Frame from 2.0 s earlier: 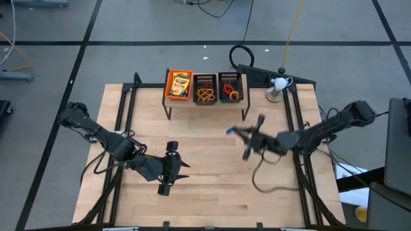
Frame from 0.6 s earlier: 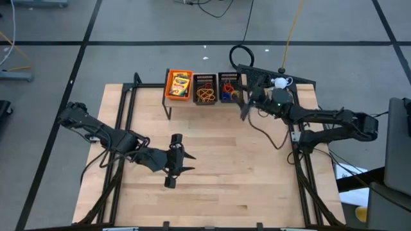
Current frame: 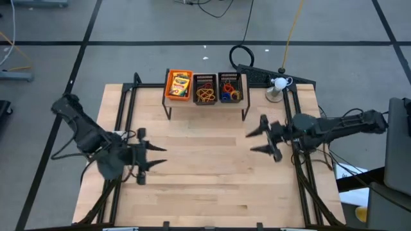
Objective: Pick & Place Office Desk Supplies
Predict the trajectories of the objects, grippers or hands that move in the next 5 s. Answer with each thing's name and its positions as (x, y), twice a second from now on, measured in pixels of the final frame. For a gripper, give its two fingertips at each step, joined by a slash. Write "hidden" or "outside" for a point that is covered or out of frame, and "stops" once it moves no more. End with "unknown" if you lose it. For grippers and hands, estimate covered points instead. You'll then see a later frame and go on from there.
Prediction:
robot's left gripper: (169, 151)/(169, 159) (154, 149)/(154, 157) (153, 143)/(154, 150) (152, 142)/(152, 149) (152, 142)/(152, 149) (152, 149)/(151, 156) stops
robot's right gripper: (250, 147)/(247, 135) (259, 165)/(254, 154) (254, 153)/(251, 142) (251, 145)/(249, 135) (249, 144)/(248, 134) (249, 144)/(248, 134) (251, 144)/(250, 134) (256, 140)/(256, 130) stops

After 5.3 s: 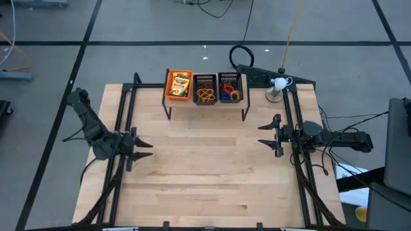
robot's left gripper: (153, 147)/(153, 154) (163, 140)/(162, 146) (162, 130)/(161, 137) stops

